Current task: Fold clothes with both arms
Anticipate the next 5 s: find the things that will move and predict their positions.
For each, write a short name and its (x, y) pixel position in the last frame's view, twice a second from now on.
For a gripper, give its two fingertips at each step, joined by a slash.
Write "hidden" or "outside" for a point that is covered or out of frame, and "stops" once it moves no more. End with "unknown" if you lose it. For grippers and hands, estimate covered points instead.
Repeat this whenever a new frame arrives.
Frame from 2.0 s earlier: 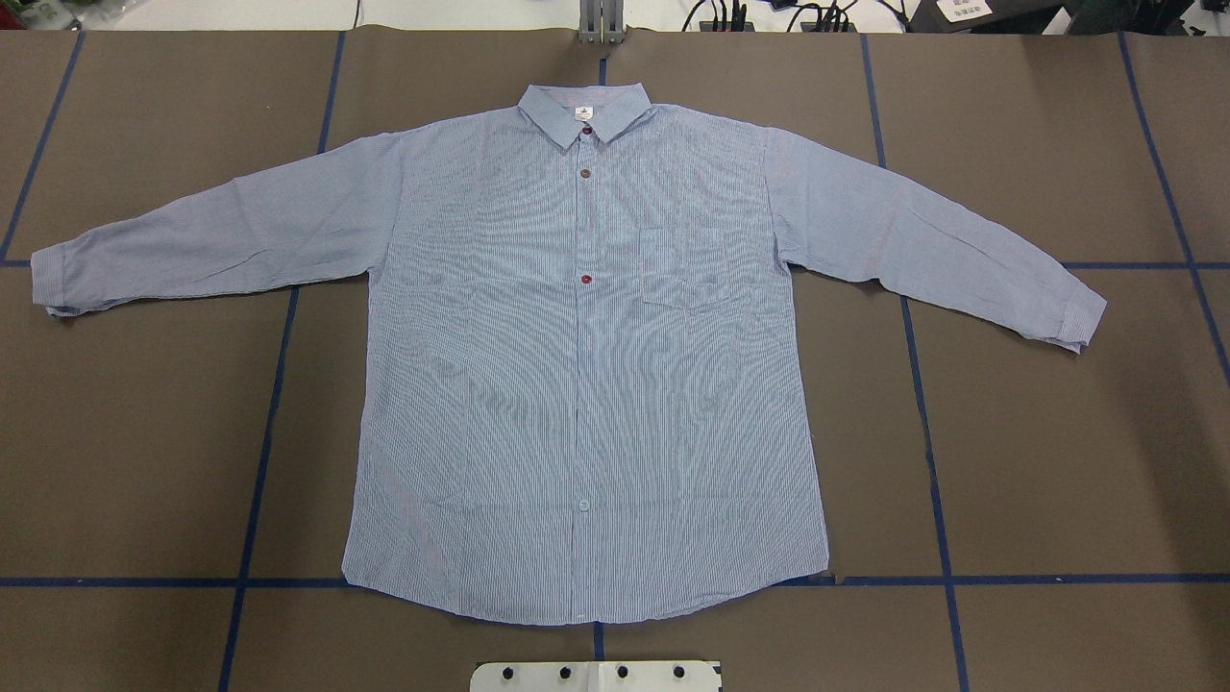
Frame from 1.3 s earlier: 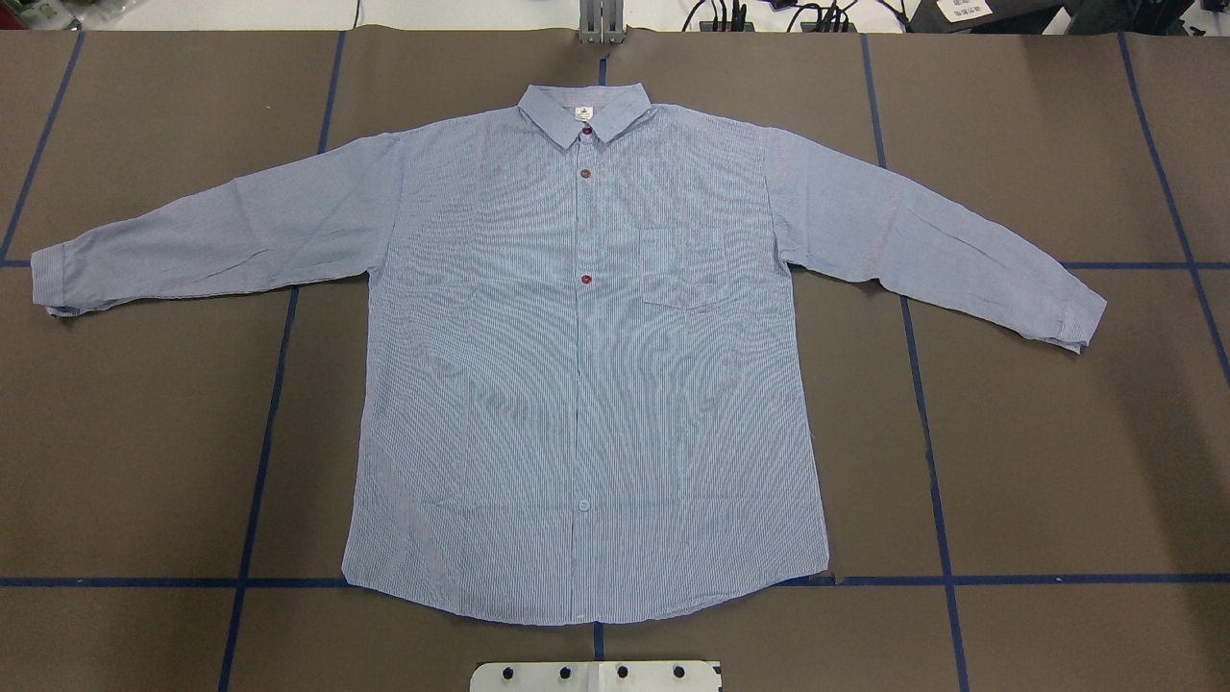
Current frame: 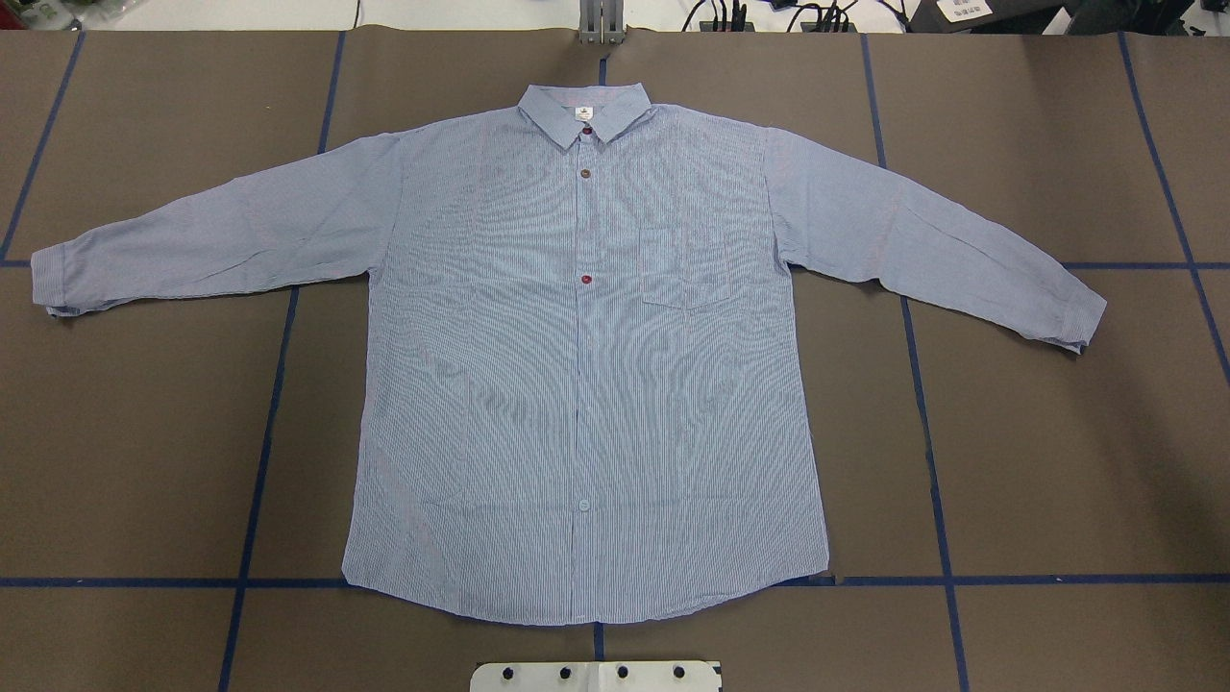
blue striped shirt: (578, 340) (578, 340) (578, 340) (578, 340) (578, 340) (578, 340) (579, 342) (573, 340) (553, 340) (540, 344) (539, 347)
robot's right gripper: outside (1128, 238)/(1202, 249) (1067, 279)/(1127, 297) (1047, 308)/(1097, 325) (1057, 318)/(1099, 333) (1058, 327)/(1090, 338) (1058, 329)/(1062, 330) (1003, 235)/(1008, 237) (828, 123)/(832, 125) (654, 136)/(658, 137) (571, 183)/(576, 184)

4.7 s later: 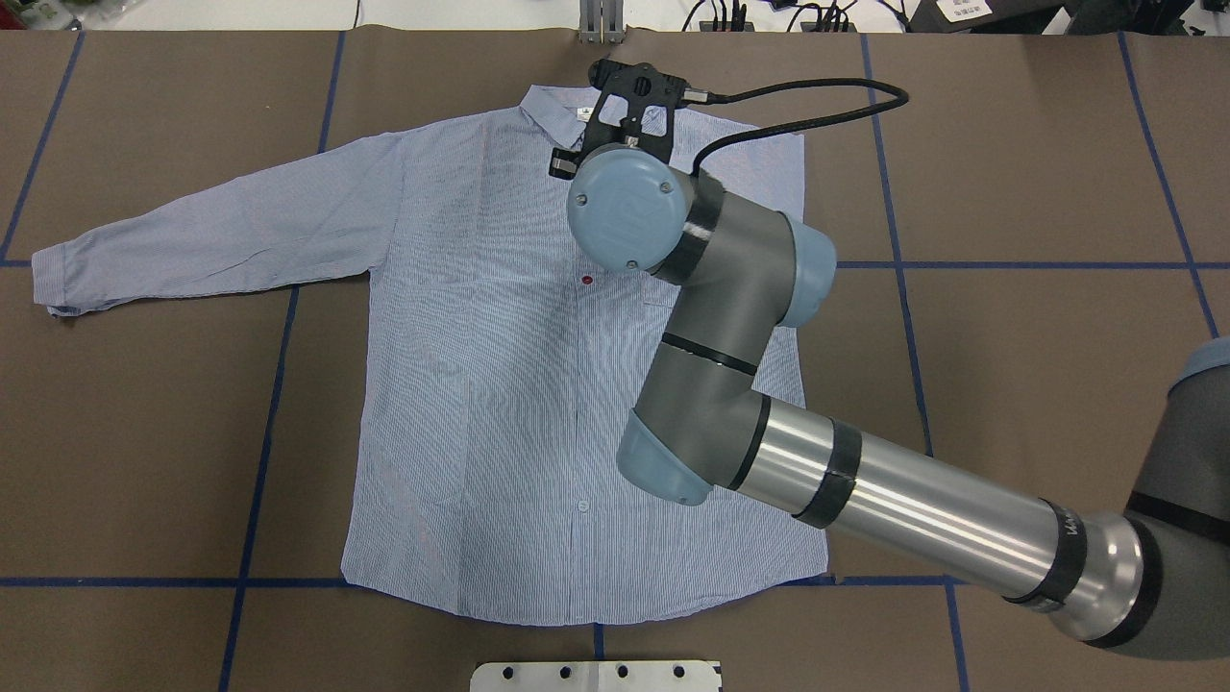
robot's left gripper: outside outside outside outside outside outside outside/(3, 277) (15, 290)/(72, 296) (60, 253)/(112, 272) (39, 264)/(92, 294) (12, 294)/(66, 315)
robot's right gripper: (609, 165)/(613, 166) (546, 195)/(550, 196) (506, 199)/(523, 202) (454, 172)/(525, 185) (607, 126)/(682, 140) (823, 114)/(906, 119) (1029, 154)/(1113, 148) (1071, 165)/(1154, 157) (1074, 164)/(1157, 157) stops

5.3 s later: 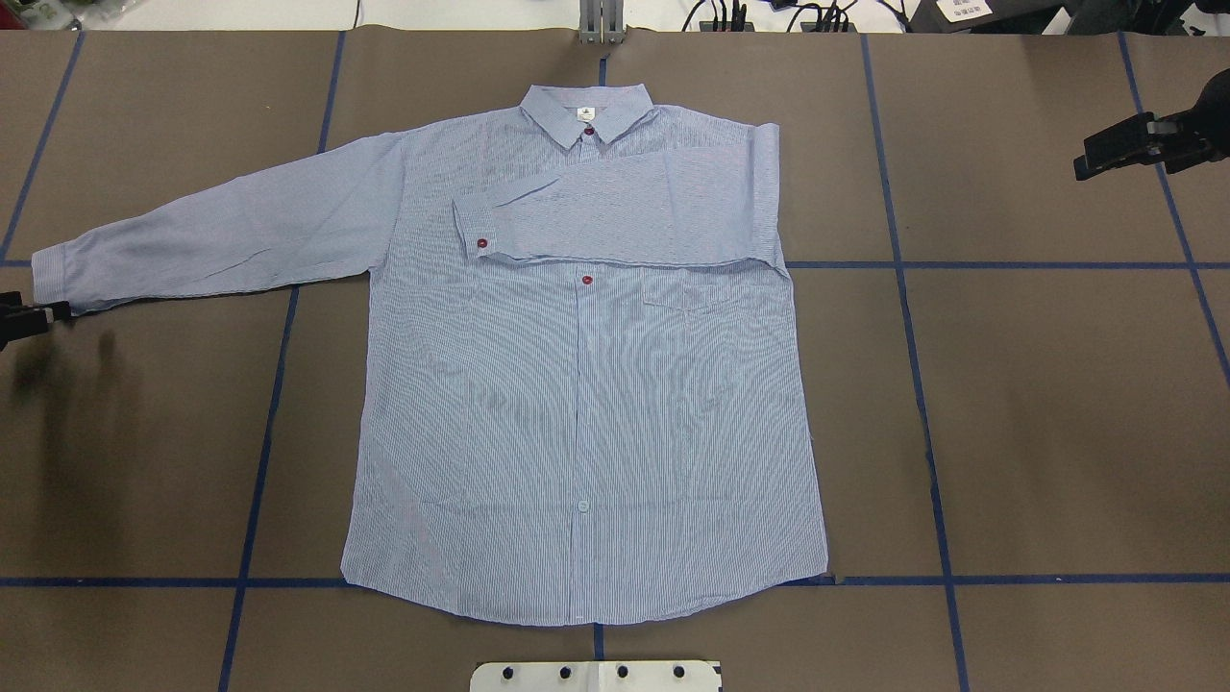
blue striped shirt: (538, 348) (538, 348) (538, 348) (539, 348) (544, 348) (564, 354) (573, 359) (582, 364) stops
robot's left gripper: (21, 298)/(67, 309) (38, 299)/(68, 302) (51, 296)/(67, 297) (57, 268)/(57, 268) (105, 188)/(105, 188) (327, 140)/(328, 140) (529, 209)/(530, 209) (594, 228)/(595, 228) (625, 262)/(626, 262) (650, 295)/(690, 296) (609, 301)/(685, 320)
robot's right gripper: (1079, 171)/(1163, 164) (1079, 171)/(1163, 164) (1080, 171)/(1163, 164) (1080, 172)/(1163, 165) (1081, 173)/(1164, 167) (1083, 176)/(1166, 170) (1085, 180)/(1169, 175) (1086, 180)/(1169, 175) (1088, 182)/(1172, 177) (1088, 183)/(1172, 178) (1056, 186)/(1137, 187)

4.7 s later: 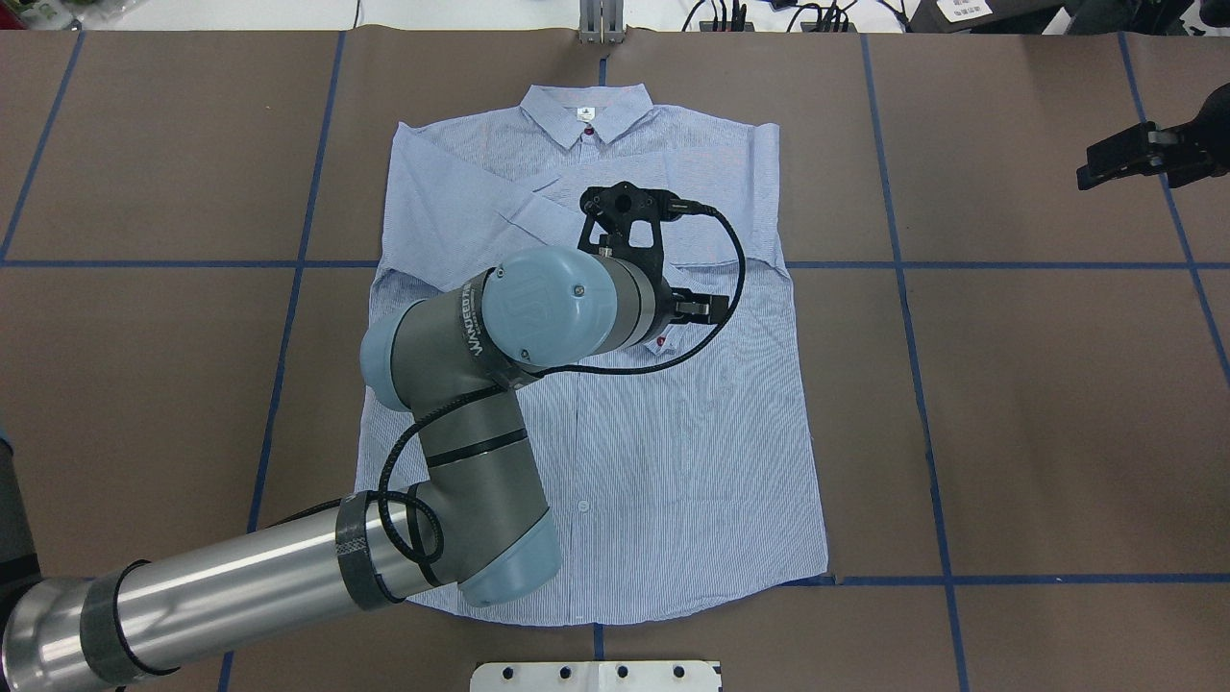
robot's left gripper: (634, 298)/(703, 305) (567, 305)/(641, 332) (389, 326)/(463, 355) (282, 390)/(358, 402) (294, 514)/(369, 517) (319, 566)/(372, 559) (331, 570)/(368, 565) (336, 571)/(372, 566) (342, 571)/(375, 566) (348, 570)/(375, 567) (365, 568)/(366, 568)
robot's right gripper: (1081, 181)/(1164, 178) (1007, 204)/(1088, 212) (894, 326)/(976, 346) (872, 402)/(955, 422) (871, 403)/(954, 422) (870, 404)/(953, 424) stops

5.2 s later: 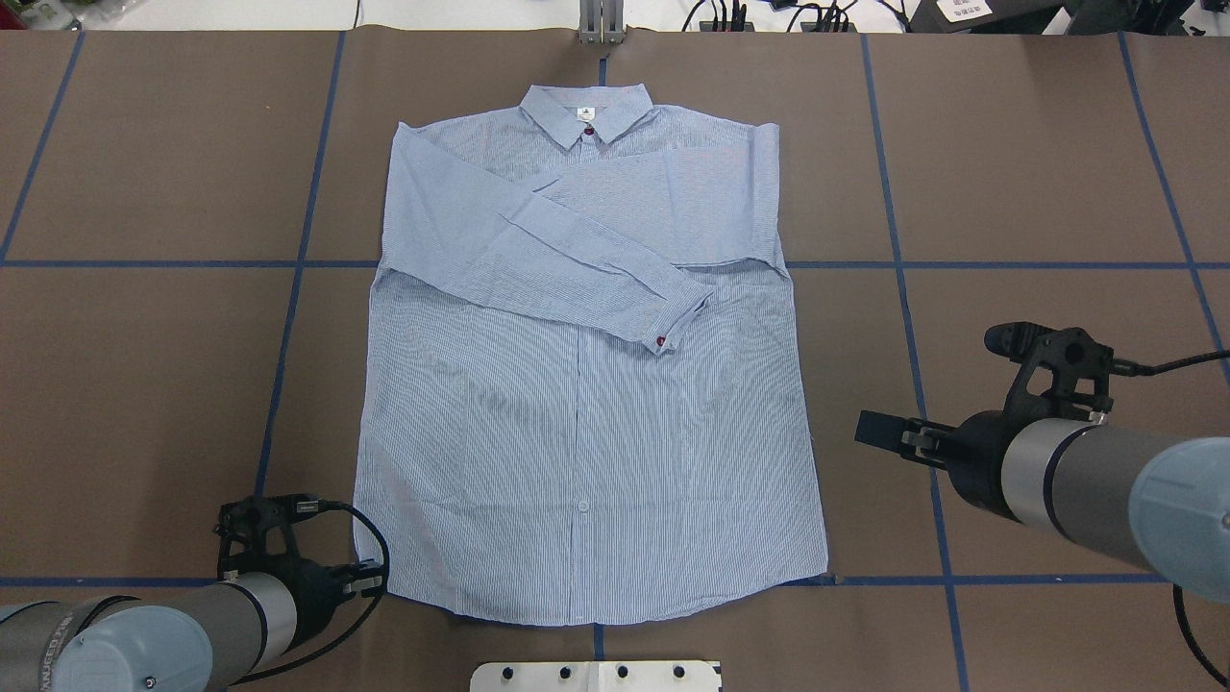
robot's left gripper: (371, 566)/(372, 566) (387, 561)/(388, 561) (390, 560)/(391, 560) (391, 555)/(393, 555) (393, 555)/(394, 555) (393, 555)/(394, 555) (393, 554)/(394, 554) (393, 553)/(394, 553) (394, 553)/(395, 553) (400, 554)/(401, 554) (405, 559)/(406, 559)
robot's right gripper: (862, 428)/(945, 449) (838, 492)/(917, 519) (829, 523)/(890, 550) (806, 533)/(847, 554) (804, 541)/(842, 558) (813, 549)/(845, 563) (798, 561)/(829, 573) (795, 563)/(824, 574) (810, 566)/(823, 570) (817, 564)/(818, 564) (842, 552)/(844, 553)

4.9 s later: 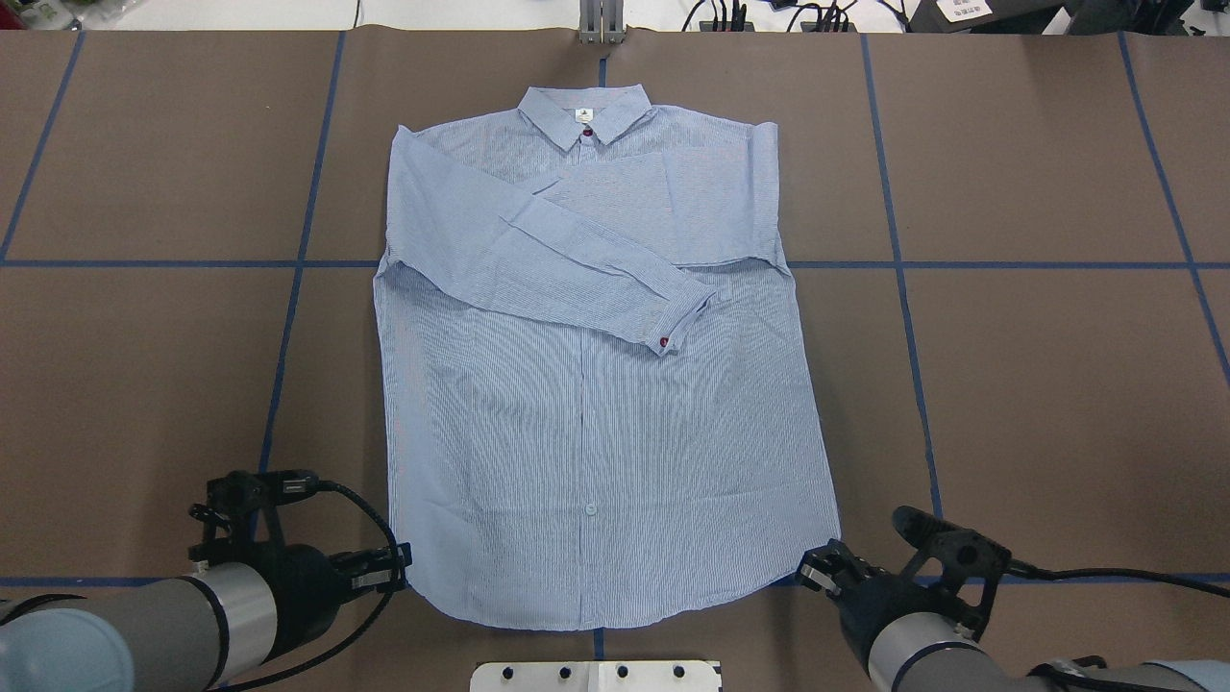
blue striped shirt: (598, 367) (593, 364) (589, 361) (590, 338) (588, 331) (586, 325) (585, 321) stops
robot's left gripper: (407, 553)/(408, 553) (330, 581)/(331, 581) (324, 442)/(325, 442) (379, 339)/(380, 339) (385, 266)/(386, 267) (403, 252)/(404, 252) (403, 244)/(404, 244) (380, 214)/(381, 214) (373, 206)/(374, 206) (353, 211)/(398, 227) (309, 270)/(378, 287)
robot's right gripper: (830, 550)/(831, 550) (871, 557)/(872, 557) (884, 476)/(885, 477) (879, 331)/(880, 331) (820, 243)/(821, 243) (800, 218)/(801, 218) (790, 206)/(791, 207) (798, 197)/(799, 198) (792, 196)/(798, 197) (752, 176)/(808, 189) (772, 179)/(847, 195)

